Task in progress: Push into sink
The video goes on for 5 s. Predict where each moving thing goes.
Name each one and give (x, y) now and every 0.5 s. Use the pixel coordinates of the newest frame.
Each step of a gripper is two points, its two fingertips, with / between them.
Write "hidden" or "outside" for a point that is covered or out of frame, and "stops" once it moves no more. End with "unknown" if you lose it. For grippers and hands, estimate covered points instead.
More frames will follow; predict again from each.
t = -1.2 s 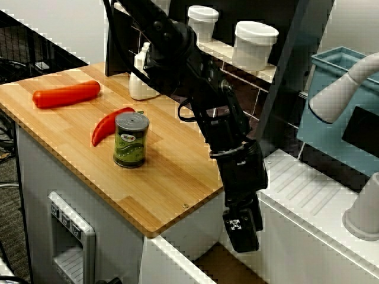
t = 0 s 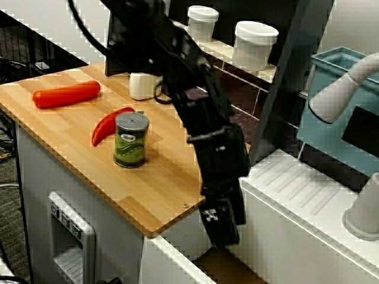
green tin can: (131, 140) (131, 140) (131, 140) (131, 140) (131, 140) (131, 140) (131, 140) (131, 140) (135, 142) (145, 145) (153, 148)
black robot gripper: (226, 244)/(239, 223) (183, 185)/(203, 169) (140, 130)/(165, 121) (119, 111)/(144, 103) (102, 90)/(126, 83) (92, 86)/(113, 80) (85, 90)/(101, 85) (85, 105)/(98, 101) (93, 121)/(103, 117) (109, 137)/(119, 133) (121, 149)/(131, 146)

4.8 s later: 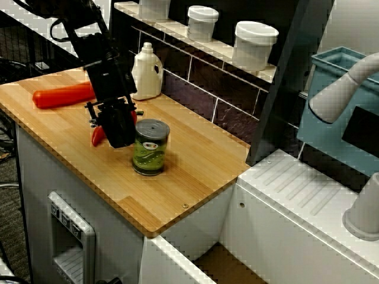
green tin can: (150, 147) (157, 150) (160, 151) (160, 151) (177, 159) (196, 168) (206, 172) (210, 174) (210, 174) (220, 197) (258, 274)
black robot gripper: (119, 146)/(129, 143) (124, 152)/(134, 149) (128, 153)/(138, 150) (129, 147)/(139, 144) (147, 158)/(156, 155) (165, 173)/(174, 170) (173, 184)/(181, 180) (168, 182)/(177, 178) (158, 164)/(168, 161) (184, 181)/(192, 177) (203, 203)/(212, 198)

